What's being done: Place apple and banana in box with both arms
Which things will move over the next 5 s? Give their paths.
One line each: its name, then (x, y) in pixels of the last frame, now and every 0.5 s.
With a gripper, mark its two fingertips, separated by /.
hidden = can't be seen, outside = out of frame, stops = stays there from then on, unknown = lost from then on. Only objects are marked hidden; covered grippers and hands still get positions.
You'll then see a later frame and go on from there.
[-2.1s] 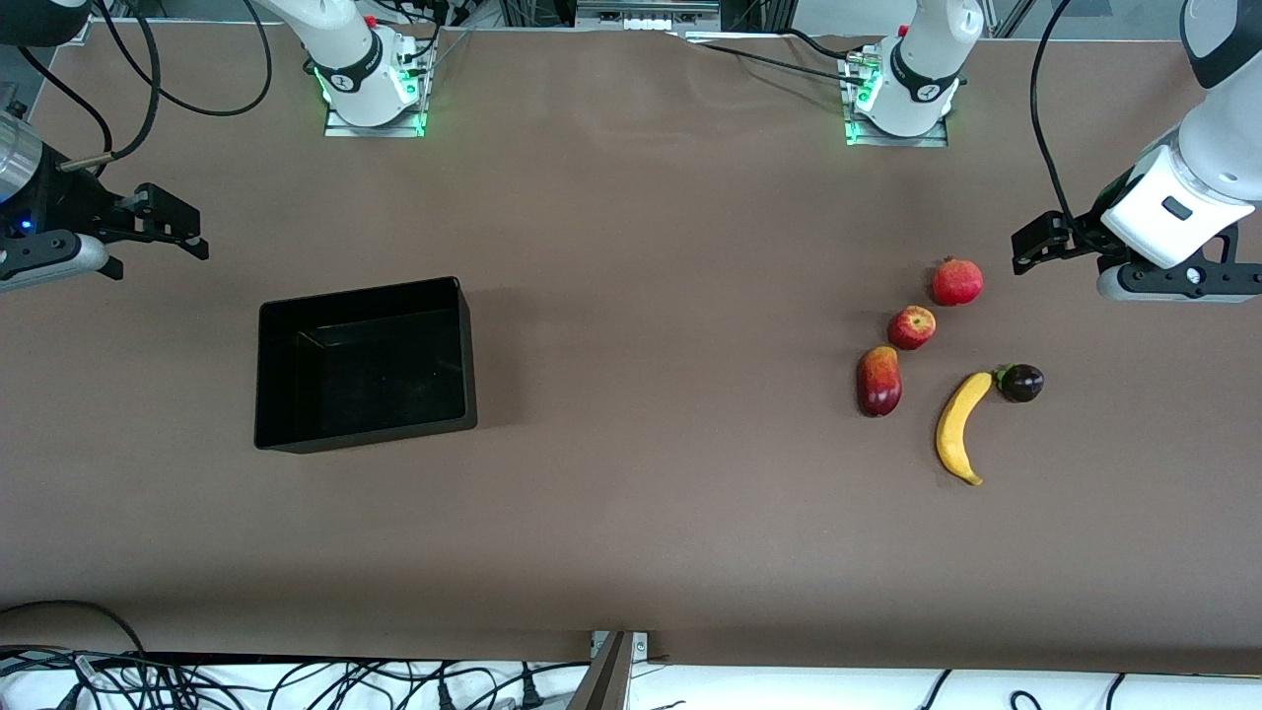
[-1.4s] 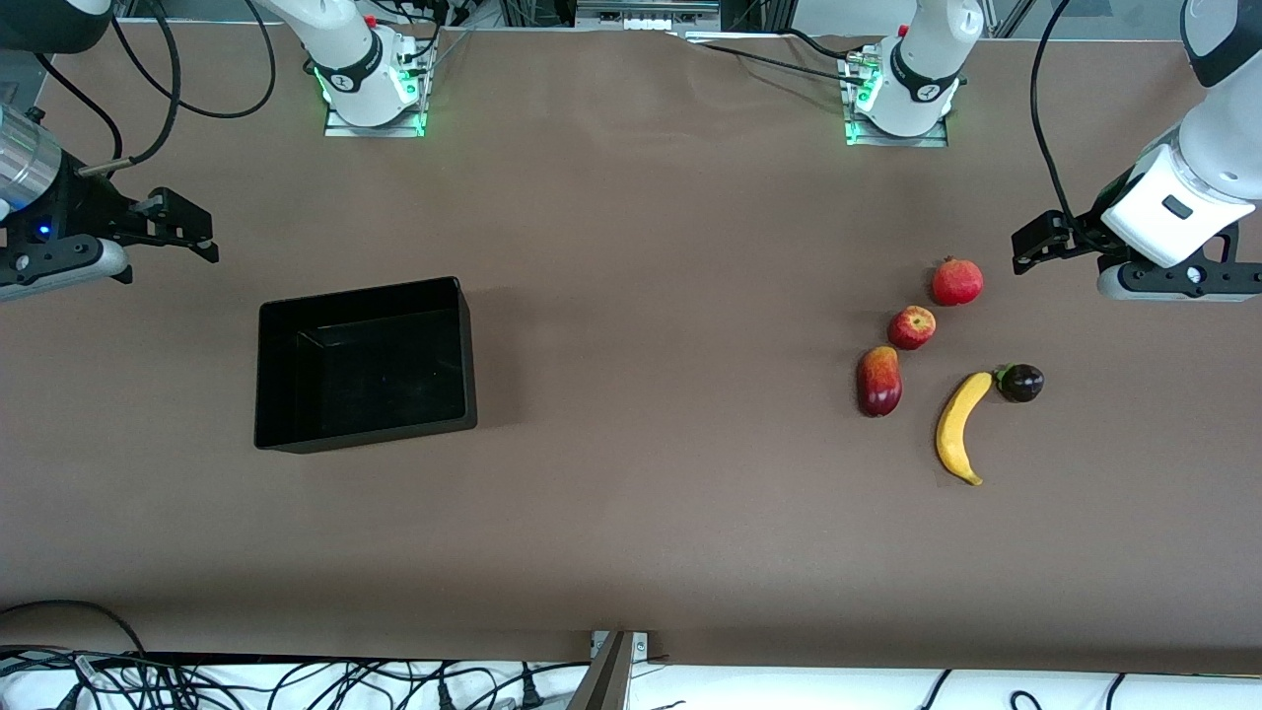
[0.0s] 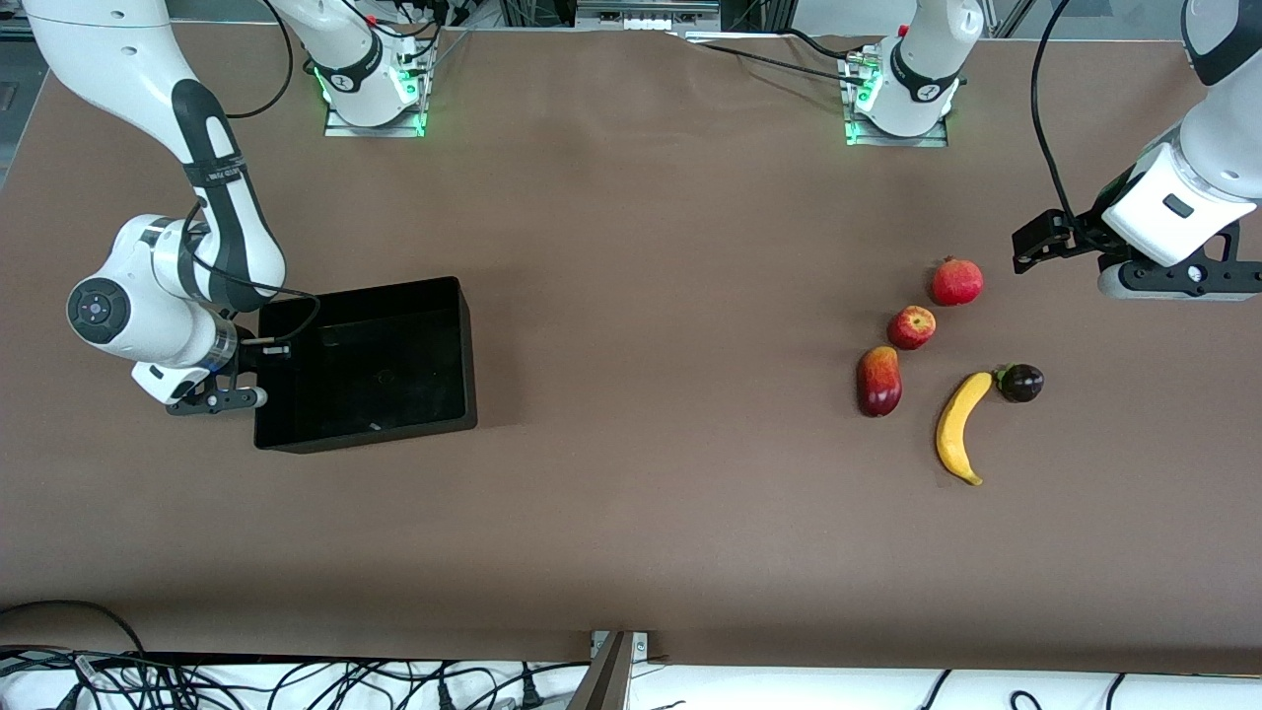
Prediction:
black box: (365, 365) (367, 368) (398, 381) (521, 391) (644, 401) (731, 400) (744, 389) stops
robot's left gripper: (1018, 267)/(1096, 268) (1018, 267)/(1096, 268) (1018, 267)/(1096, 268) (1018, 267)/(1096, 268) (1018, 267)/(1096, 268) (1018, 266)/(1096, 267) (974, 288)/(1042, 291) (919, 325)/(975, 333) (892, 320)/(942, 328) (893, 326)/(929, 333) (877, 318)/(920, 323)
robot's right gripper: (250, 361)/(285, 357) (264, 361)/(266, 361) (292, 377)/(294, 376) (451, 370)/(453, 370) (573, 370)/(576, 370) (630, 365)/(632, 366) (637, 360)/(639, 360) (626, 360)/(654, 361) (559, 369)/(620, 370) (381, 334)/(452, 331) (298, 296)/(369, 295)

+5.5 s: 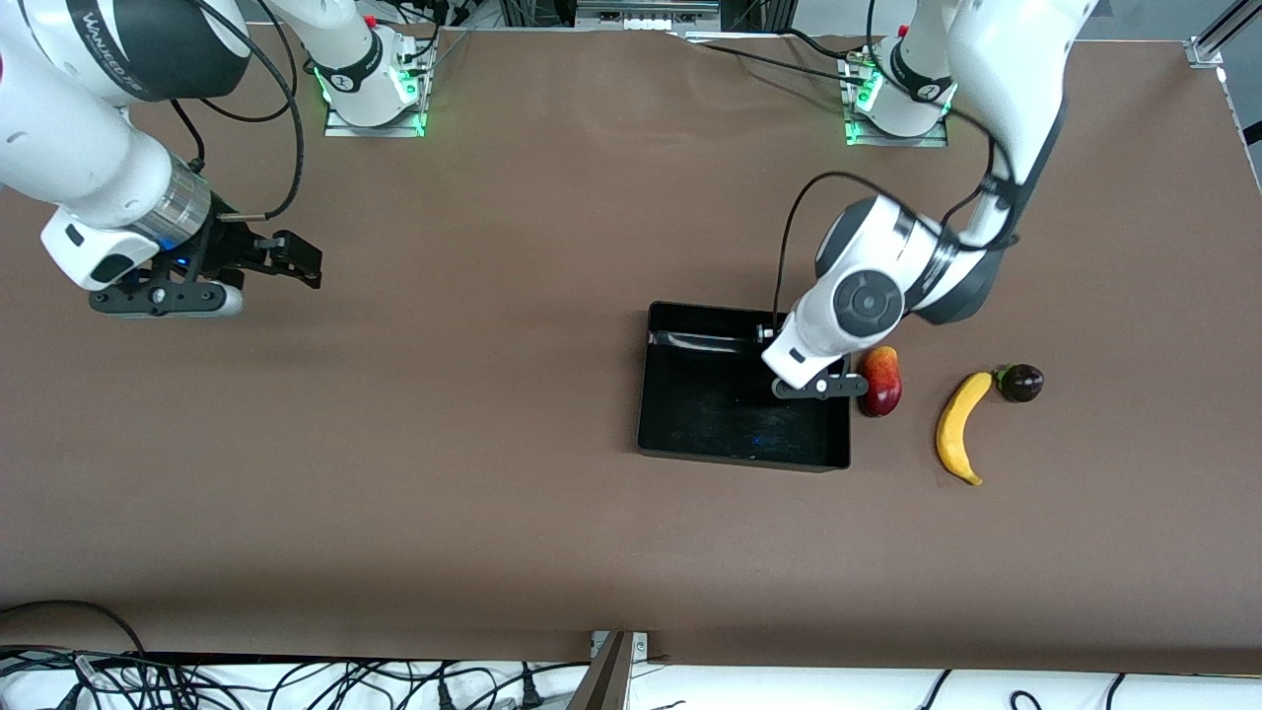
yellow banana: (956, 426) (956, 426) (956, 426) (956, 426) (956, 426) (959, 426) (924, 416) (777, 381) (711, 384) stops
robot's left gripper: (768, 341)/(807, 339) (763, 350)/(805, 347) (827, 375)/(885, 372) (951, 405)/(1010, 421) (930, 411)/(976, 428) (942, 421)/(961, 427) (918, 406)/(938, 415) (737, 361)/(757, 366) (691, 373)/(710, 378) (744, 380)/(803, 389) (895, 332)/(972, 328)
robot's right gripper: (239, 280)/(312, 280) (211, 285)/(287, 283) (202, 289)/(279, 288) (191, 291)/(270, 290) (186, 297)/(267, 296) stops

